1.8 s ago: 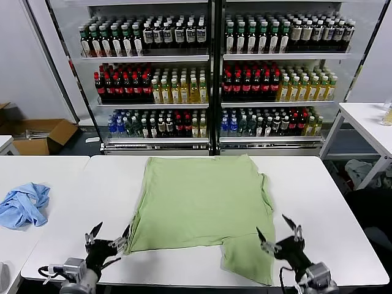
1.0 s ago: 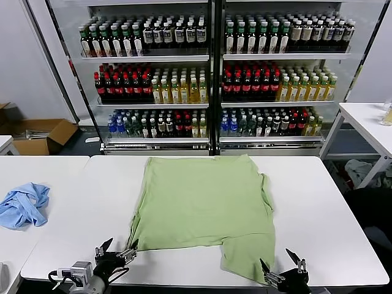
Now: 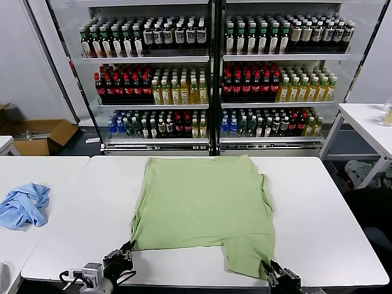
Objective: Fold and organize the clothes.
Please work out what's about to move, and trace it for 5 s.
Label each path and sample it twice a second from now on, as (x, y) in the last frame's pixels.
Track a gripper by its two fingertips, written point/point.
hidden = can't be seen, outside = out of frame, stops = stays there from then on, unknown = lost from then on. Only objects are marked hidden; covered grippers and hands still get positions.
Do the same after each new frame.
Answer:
green polo shirt: (206, 208) (206, 207) (205, 208) (200, 213) (197, 216) (197, 216) (197, 216) (197, 217) (200, 218) (200, 213) (200, 208)
robot's left gripper: (133, 246)/(135, 246) (133, 244)/(135, 245) (129, 245)/(131, 245) (121, 254)/(123, 254) (119, 255)/(121, 255) (119, 253)/(120, 253) (121, 252)/(123, 252) (122, 250)/(124, 250) (113, 256)/(114, 257) (106, 237)/(108, 237) (119, 215)/(120, 215)
robot's right gripper: (266, 266)/(264, 267) (262, 260)/(260, 260) (265, 253)/(263, 253) (265, 267)/(263, 268) (273, 253)/(264, 257) (270, 249)/(250, 257) (261, 256)/(253, 259) (259, 258)/(257, 259) (264, 264)/(262, 265) (268, 234)/(266, 235) (265, 215)/(263, 216)

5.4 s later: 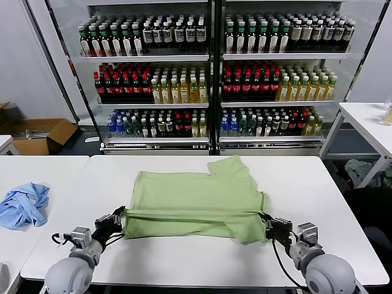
green polo shirt: (200, 203) (200, 203) (200, 203) (200, 203) (199, 205) (199, 209) (199, 217) (198, 225) (198, 230) stops
robot's left gripper: (124, 205)/(125, 205) (119, 203)/(126, 204) (109, 207)/(130, 207) (116, 225)/(136, 227) (126, 229)/(133, 230) (121, 231)/(123, 231) (113, 250)/(115, 250) (104, 233)/(120, 236) (112, 206)/(135, 211) (122, 188)/(142, 192) (121, 186)/(139, 190)
robot's right gripper: (259, 214)/(257, 214) (265, 212)/(256, 215) (276, 220)/(254, 226) (269, 228)/(253, 232) (262, 230)/(258, 231) (263, 238)/(260, 239) (267, 255)/(263, 257) (276, 233)/(257, 240) (272, 191)/(249, 196) (255, 171)/(235, 173) (249, 171)/(230, 173)

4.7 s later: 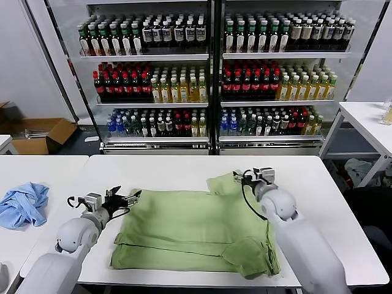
green polo shirt: (198, 230) (198, 230) (198, 230) (197, 230) (196, 230) (195, 230) (193, 236) (193, 241) (193, 242) (193, 242) (187, 241)
robot's left gripper: (121, 187)/(140, 190) (124, 187)/(142, 190) (128, 190)/(141, 193) (135, 193)/(138, 193) (133, 188)/(134, 188) (131, 194)/(132, 194) (127, 207)/(128, 207) (128, 217)/(129, 217) (121, 215)/(129, 217) (108, 227)/(131, 227) (116, 234)/(127, 233)
robot's right gripper: (252, 169)/(232, 171) (249, 171)/(230, 173) (244, 172)/(229, 174) (238, 173)/(234, 174) (237, 166)/(236, 166) (251, 177)/(249, 177) (260, 196)/(259, 197) (266, 220)/(264, 220) (271, 222)/(260, 224) (278, 215)/(254, 221) (281, 214)/(255, 221)

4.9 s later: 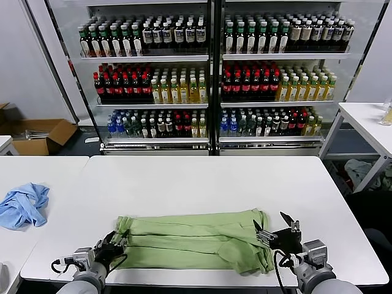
green polo shirt: (193, 242) (165, 239) (137, 236) (142, 235) (156, 235) (158, 235) (159, 236) (159, 236) (159, 236) (109, 231) (88, 226)
robot's left gripper: (114, 234)/(128, 233) (117, 233)/(119, 233) (59, 209)/(61, 209) (119, 208)/(121, 207) (166, 210)/(168, 210) (162, 204)/(175, 202) (116, 224)/(140, 220) (111, 231)/(131, 228) (121, 231)/(127, 230) (95, 219)/(97, 218) (63, 189)/(65, 189)
robot's right gripper: (281, 214)/(255, 221) (282, 212)/(255, 219) (289, 199)/(262, 206) (290, 199)/(264, 205) (293, 199)/(266, 205) (287, 196)/(260, 203) (283, 198)/(257, 205) (285, 201)/(259, 207) (287, 200)/(260, 206) stops

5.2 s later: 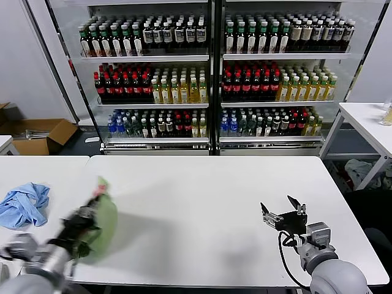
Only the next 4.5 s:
green polo shirt: (96, 224) (138, 229) (154, 232) (156, 233) (156, 233) (155, 233) (179, 223) (200, 221) (204, 221) (205, 221)
robot's left gripper: (103, 196)/(104, 196) (175, 202)/(178, 202) (176, 192)/(194, 193) (115, 191)/(143, 193) (98, 193)/(127, 196) (95, 195)/(124, 198) (95, 195)/(124, 198) (101, 194)/(130, 197) (100, 188)/(129, 192) (100, 185)/(129, 190)
robot's right gripper: (288, 198)/(262, 204) (285, 199)/(259, 205) (280, 194)/(254, 201) (232, 219)/(209, 227) (206, 230)/(187, 236) (194, 231)/(188, 232) (209, 213)/(208, 213) (243, 211)/(238, 212) (266, 191)/(246, 196) (279, 173)/(254, 180)

